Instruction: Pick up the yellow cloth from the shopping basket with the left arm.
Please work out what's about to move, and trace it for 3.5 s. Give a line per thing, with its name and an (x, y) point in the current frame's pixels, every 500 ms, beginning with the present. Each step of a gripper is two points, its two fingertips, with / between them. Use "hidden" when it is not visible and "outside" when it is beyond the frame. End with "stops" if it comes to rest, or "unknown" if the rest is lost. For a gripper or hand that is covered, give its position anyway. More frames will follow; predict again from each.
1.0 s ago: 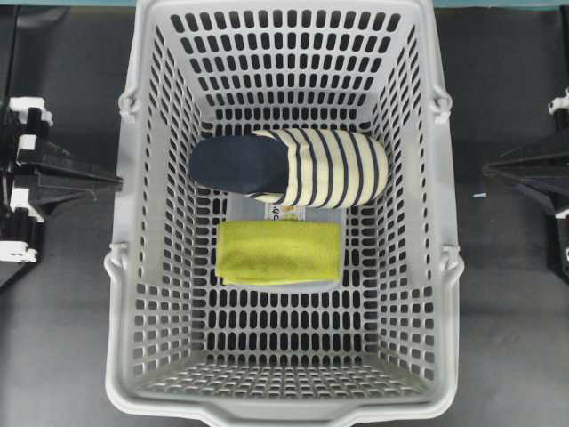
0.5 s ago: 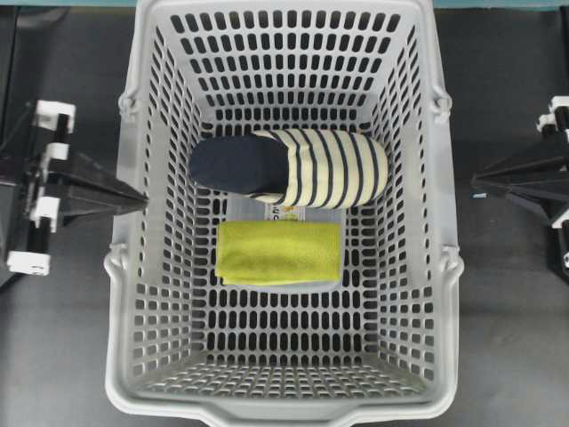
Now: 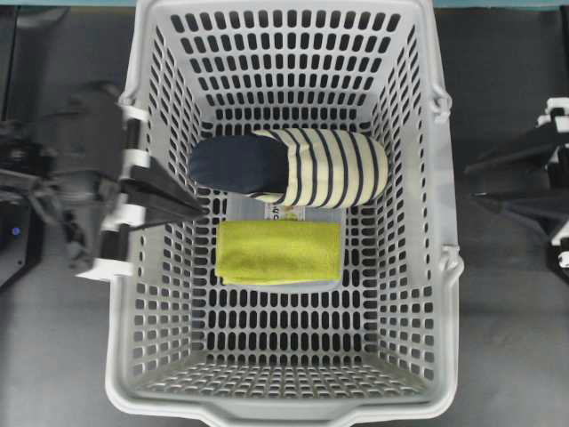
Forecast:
yellow cloth: (278, 253) (278, 253) (278, 253) (279, 253) (286, 241) (299, 214) (304, 211) (303, 212)
robot's left gripper: (225, 208)/(224, 216) (276, 190)/(271, 261) (297, 221)/(293, 281) (292, 239)/(289, 275) (296, 238)/(295, 256) (321, 199)/(320, 222) stops
robot's right gripper: (487, 205)/(482, 156) (487, 215)/(481, 147) (488, 214)/(481, 147) (488, 216)/(482, 148) (496, 215)/(489, 147) (511, 210)/(502, 140) stops

